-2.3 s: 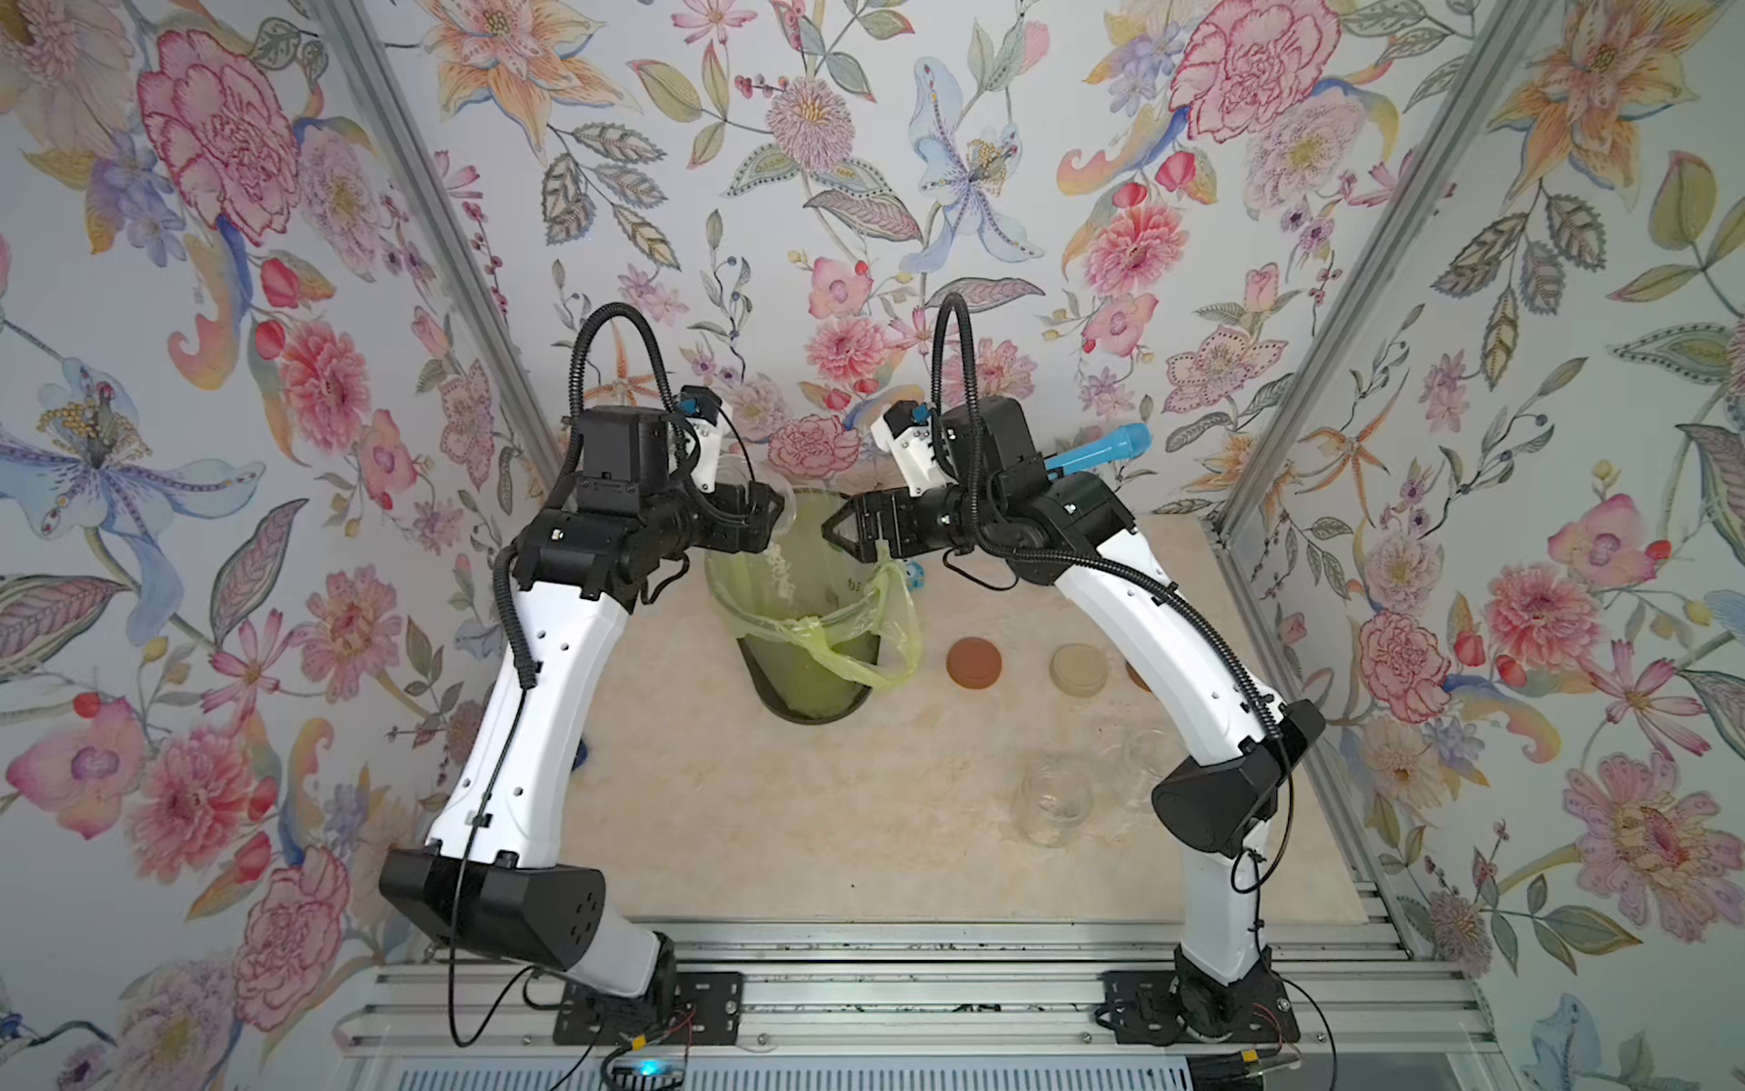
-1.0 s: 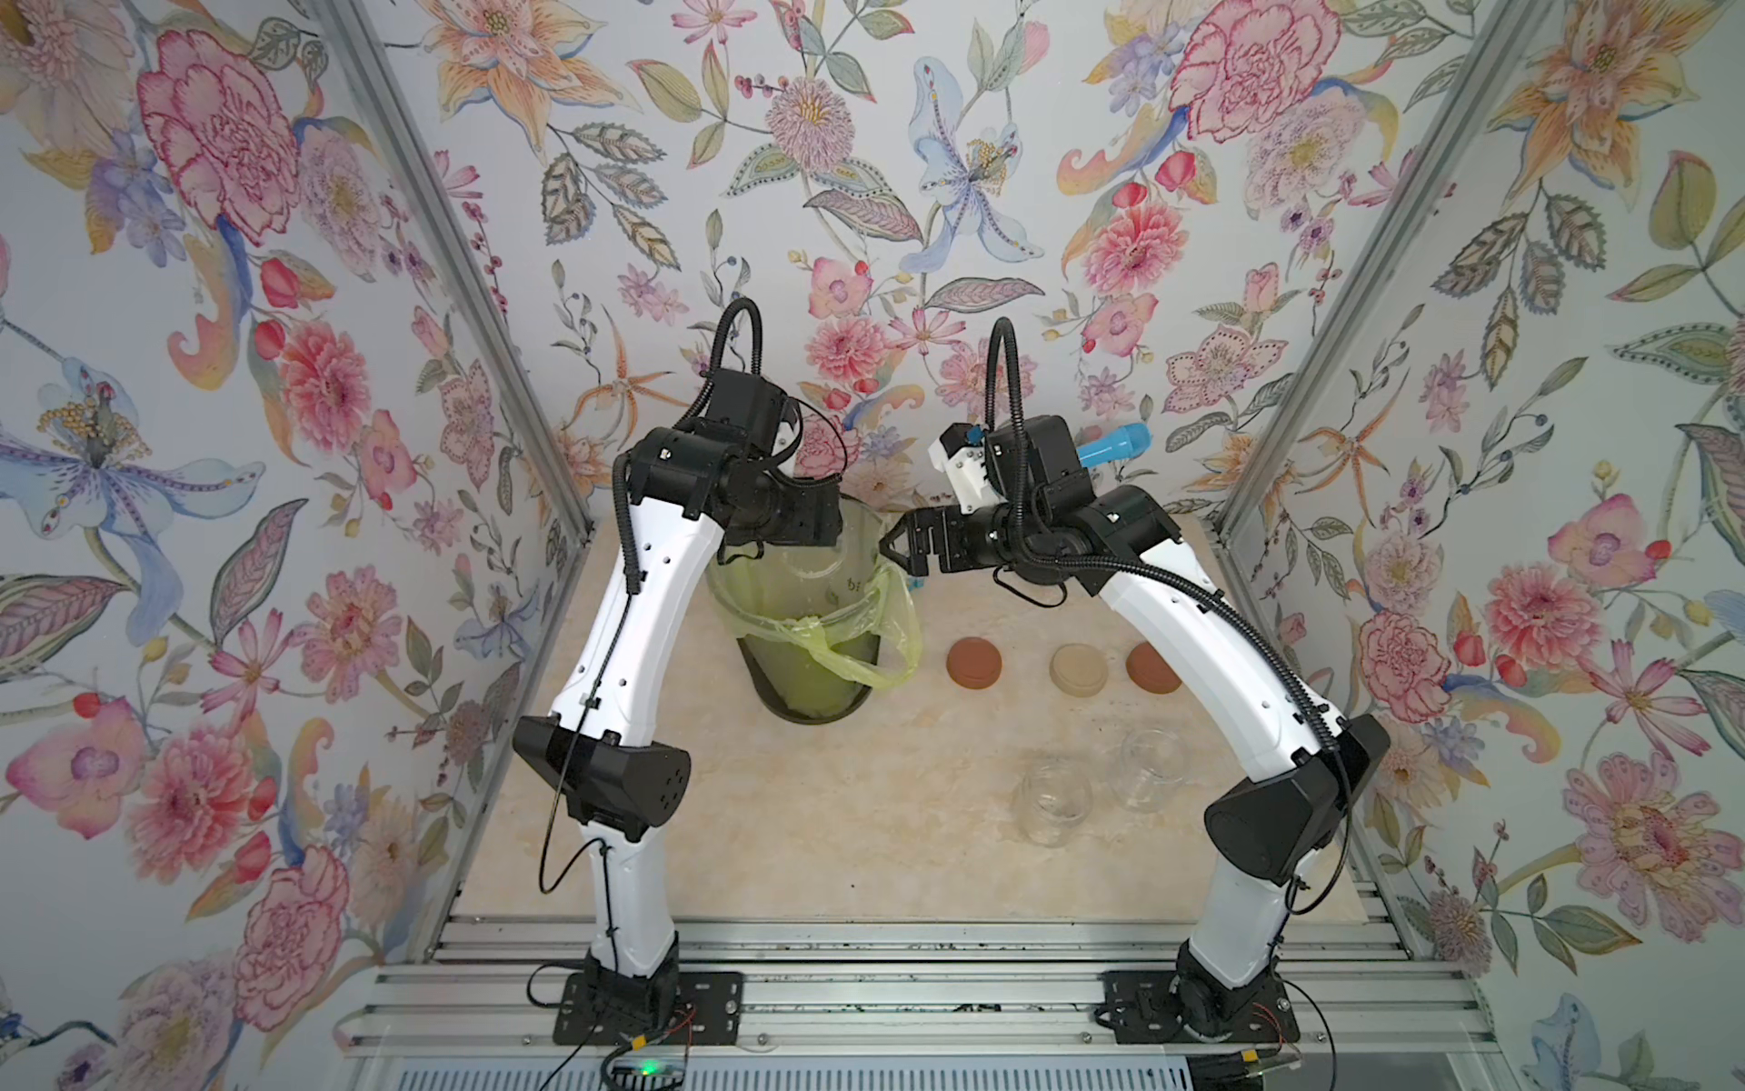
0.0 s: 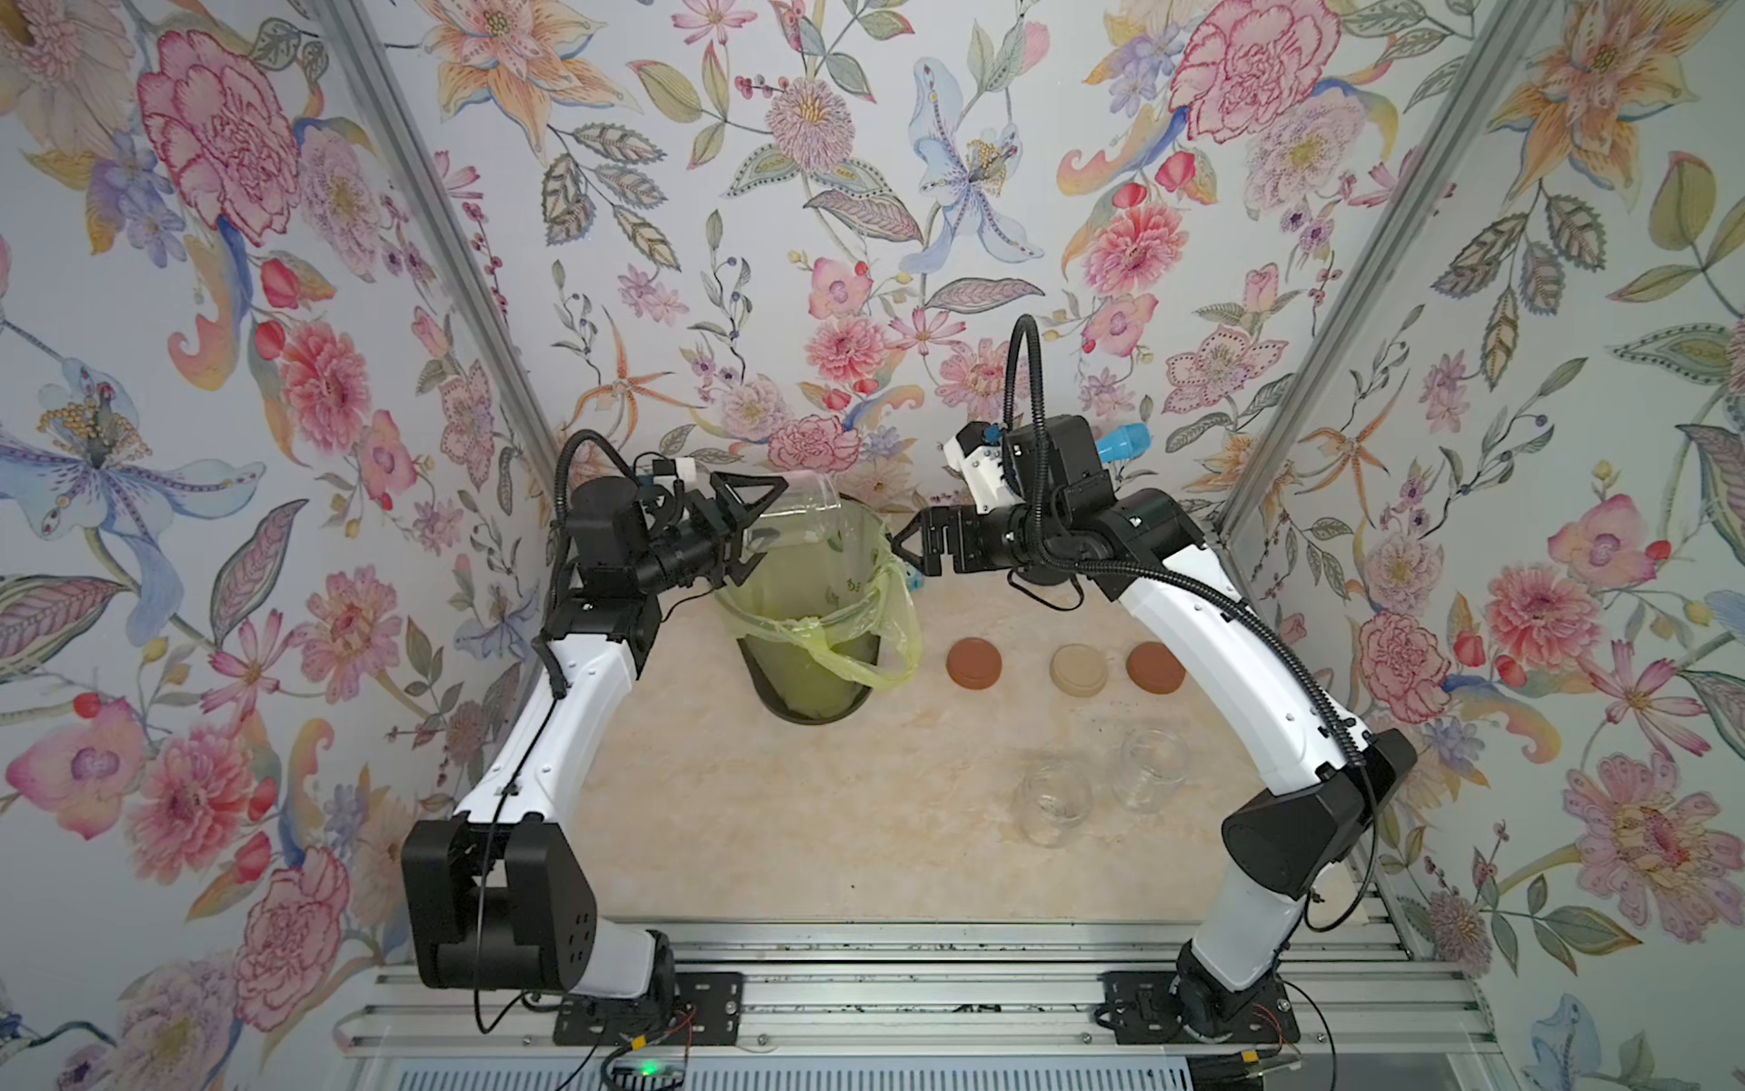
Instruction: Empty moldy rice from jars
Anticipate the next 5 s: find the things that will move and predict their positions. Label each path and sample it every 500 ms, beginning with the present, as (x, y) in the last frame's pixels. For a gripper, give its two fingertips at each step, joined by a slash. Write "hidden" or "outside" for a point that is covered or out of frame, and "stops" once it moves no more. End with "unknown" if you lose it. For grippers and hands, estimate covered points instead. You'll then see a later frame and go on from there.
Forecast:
clear glass jar: (791, 513) (788, 500) (818, 519) (833, 519) (848, 499) (848, 540) (829, 510) (810, 480) (821, 548) (800, 537) (831, 542)
robot's left gripper: (776, 529)/(783, 482) (753, 499)/(782, 460) (752, 521)/(820, 518) (729, 497)/(805, 514) (766, 468)/(840, 489) (788, 545)/(856, 553) (765, 516)/(816, 485) (773, 491)/(810, 451) (781, 588)/(845, 580) (749, 543)/(817, 542) (748, 502)/(820, 523)
robot's right gripper: (893, 545)/(954, 541) (890, 545)/(950, 541) (894, 543)/(953, 541) (913, 551)/(971, 554) stops

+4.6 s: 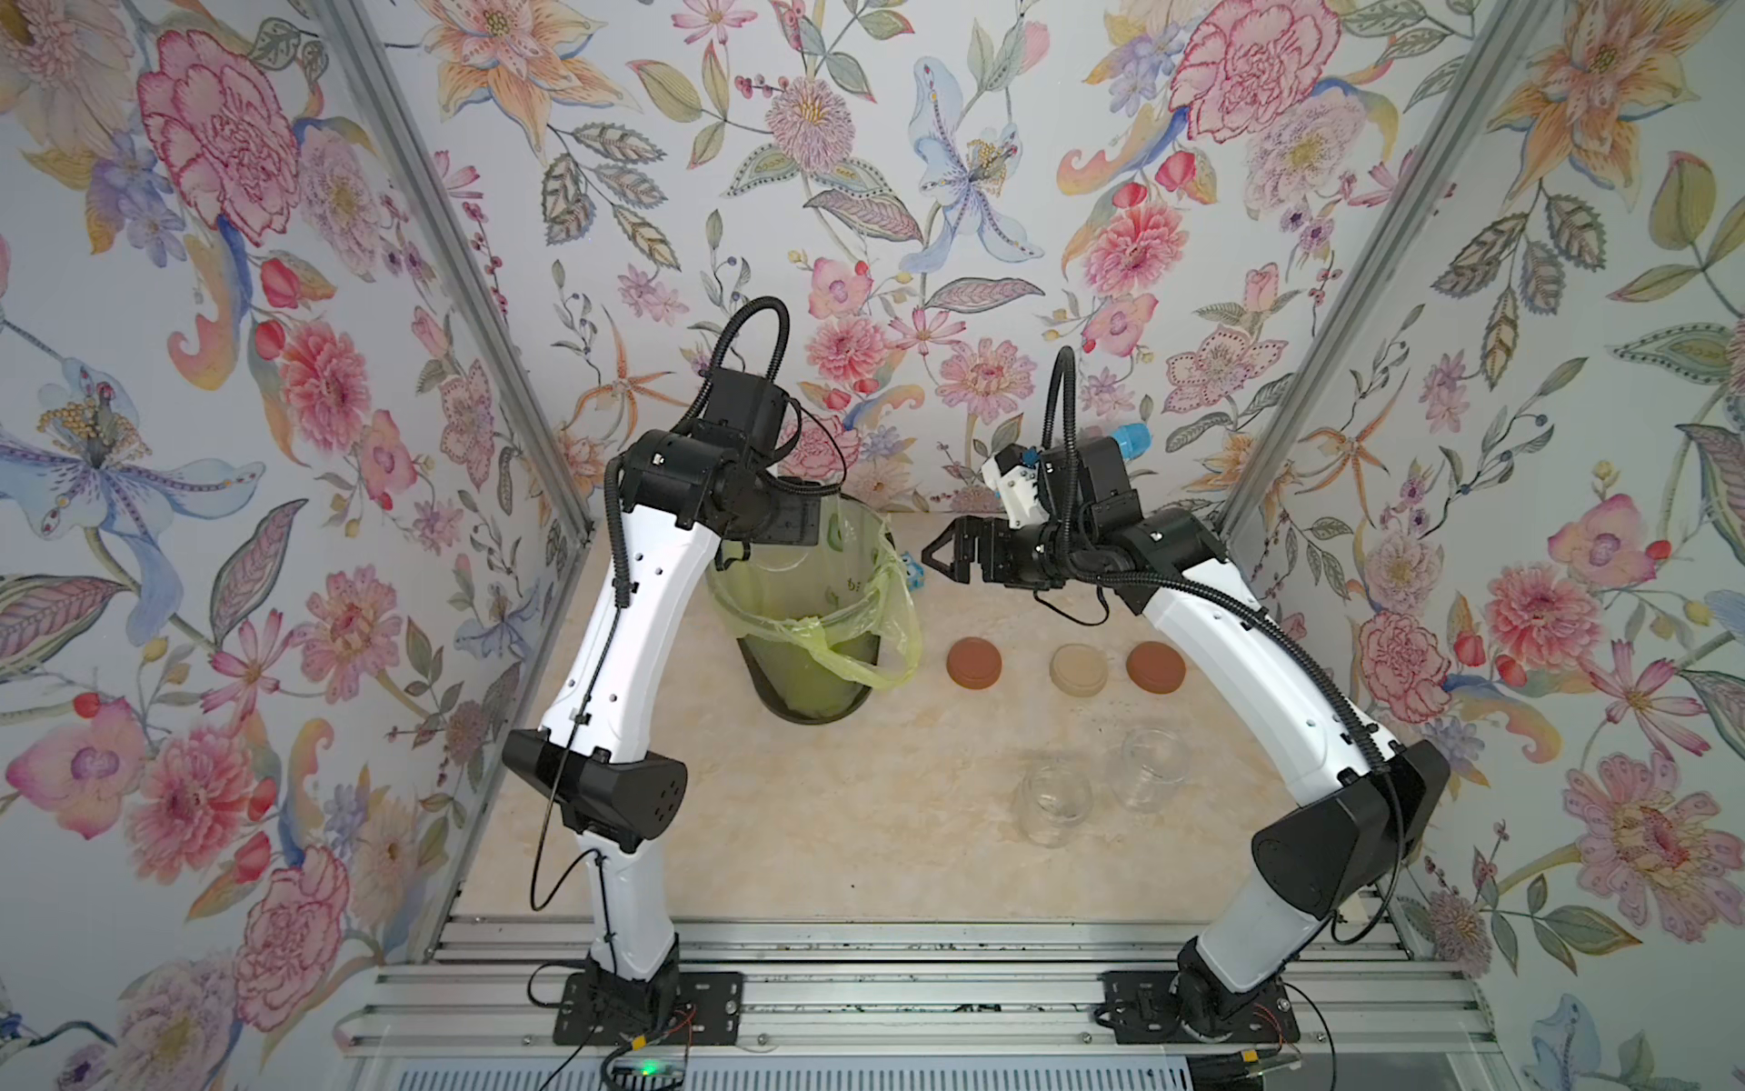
clear glass jar: (793, 529) (840, 545) (826, 542) (812, 540) (815, 531) (837, 527) (862, 521) (866, 519) (867, 518) (882, 513) (904, 529)
robot's left gripper: (739, 519)/(810, 522) (754, 506)/(826, 529) (780, 510)/(851, 530) (767, 510)/(841, 535) (766, 525)/(839, 557) (795, 509)/(861, 546) (821, 506)/(880, 542) (832, 496)/(892, 534) (833, 495)/(894, 533) (826, 492)/(896, 534) (810, 503)/(883, 547)
robot's right gripper: (924, 556)/(980, 564) (924, 555)/(981, 564) (921, 537)/(974, 553) (899, 510)/(947, 545) (882, 481)/(918, 542) (867, 468)/(896, 539) (861, 471)/(886, 545) (849, 462)/(869, 539) (840, 471)/(858, 538) (850, 476)/(871, 539) (894, 476)/(919, 531)

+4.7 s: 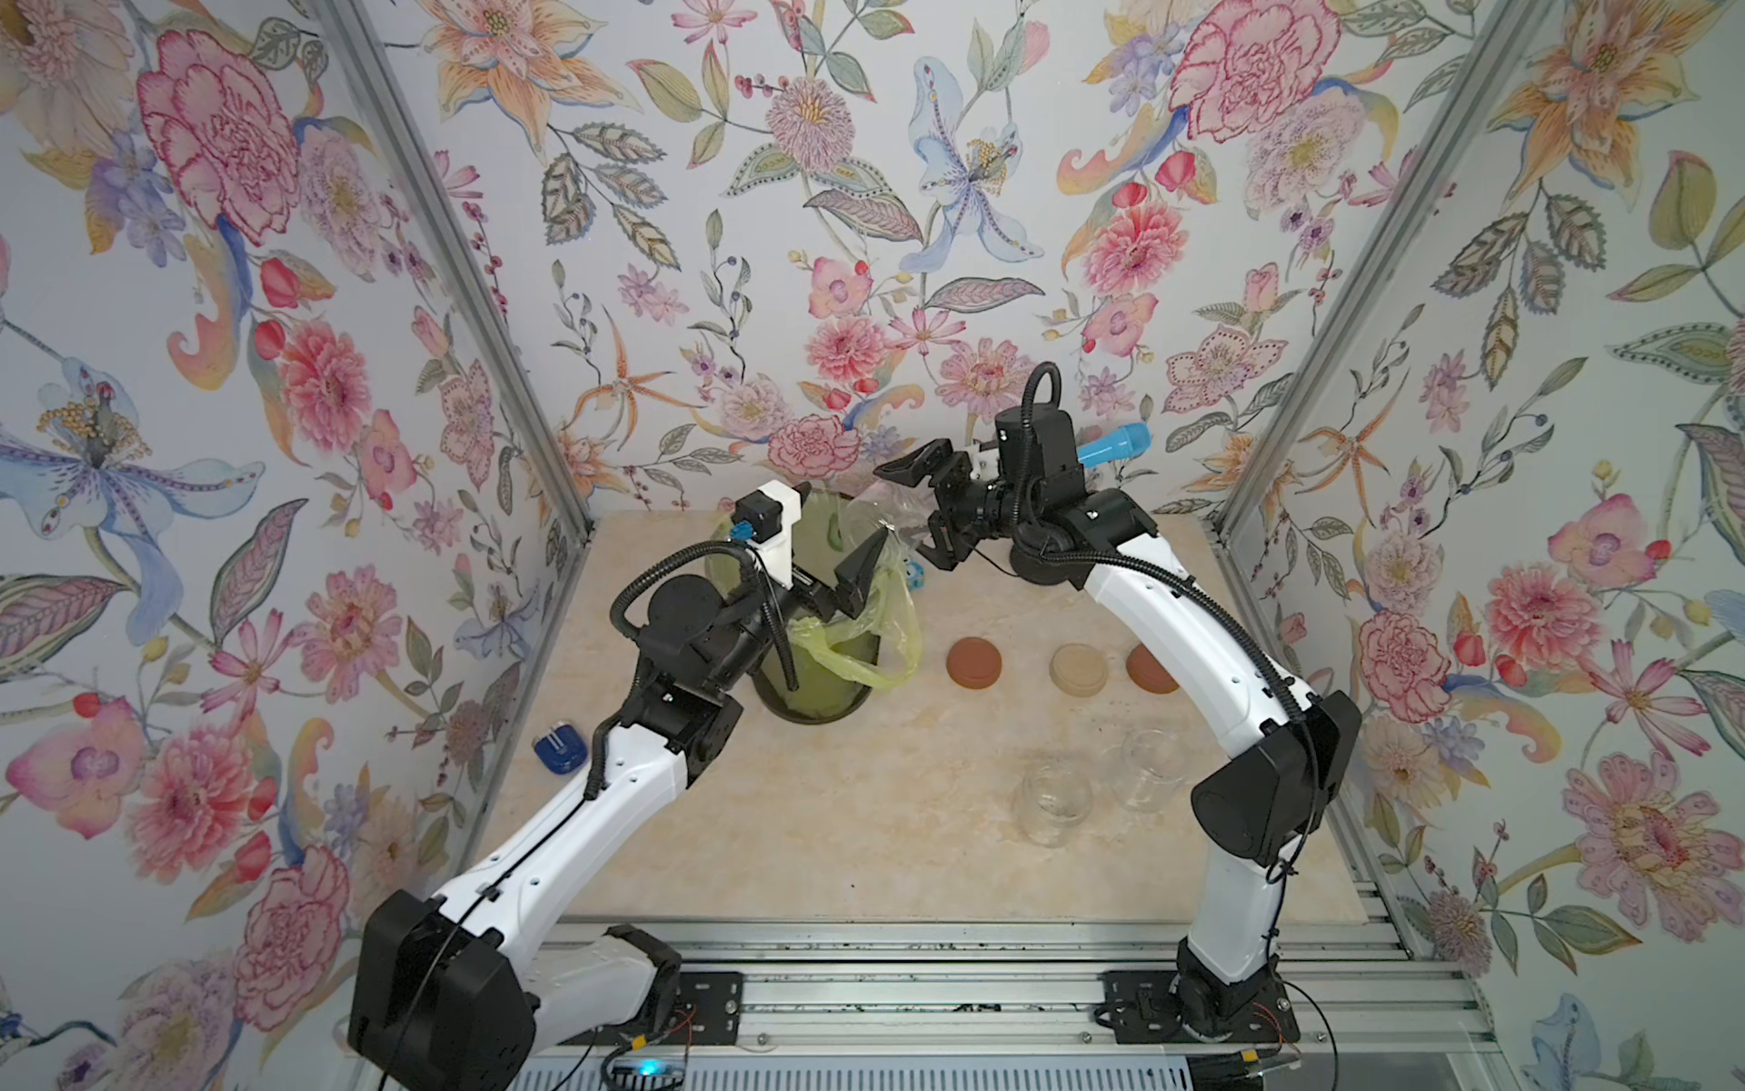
clear glass jar: (892, 510) (913, 542) (934, 575) (931, 646) (926, 703) (919, 741) (909, 764) (903, 776) stops
robot's left gripper: (812, 488)/(886, 531) (810, 514)/(883, 560) (800, 557)/(872, 604) (797, 600)/(866, 646) (787, 646)/(853, 687) (773, 679)/(840, 712) (758, 698)/(826, 724) (752, 704)/(821, 727) (746, 703)/(816, 725) (733, 696)/(806, 716) (681, 692)/(760, 698)
robot's right gripper: (876, 472)/(898, 533) (900, 484)/(932, 531) (913, 525)/(965, 539) (898, 642)/(957, 622) (896, 704)/(950, 671) (895, 757)/(944, 720) (878, 779)/(925, 740) (864, 778)/(910, 742) (864, 768)/(919, 724) (902, 729)/(960, 690) (1003, 648)/(1065, 631)

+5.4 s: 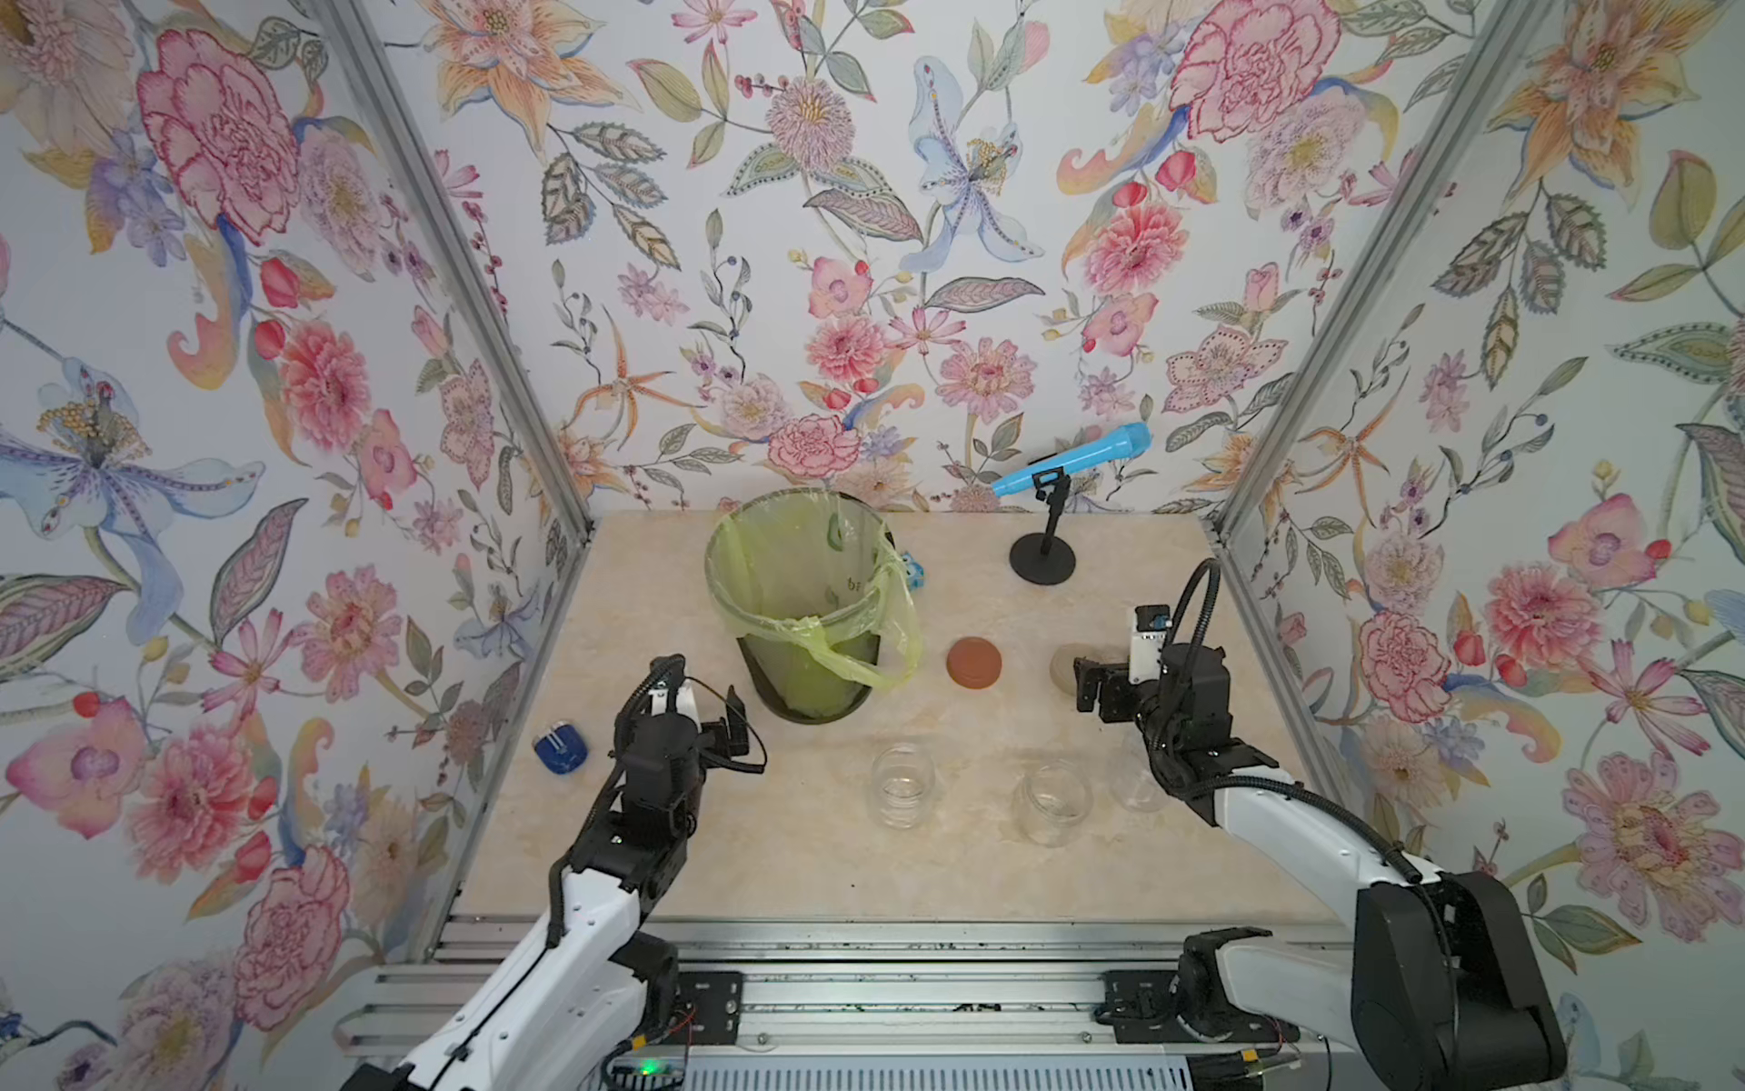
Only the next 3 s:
robot's left gripper: (654, 697)/(732, 691) (630, 679)/(707, 669) stops
robot's right gripper: (1077, 663)/(1144, 660) (1117, 668)/(1187, 674) (1118, 668)/(1188, 672) (1119, 668)/(1190, 671) (1116, 667)/(1185, 668) stops

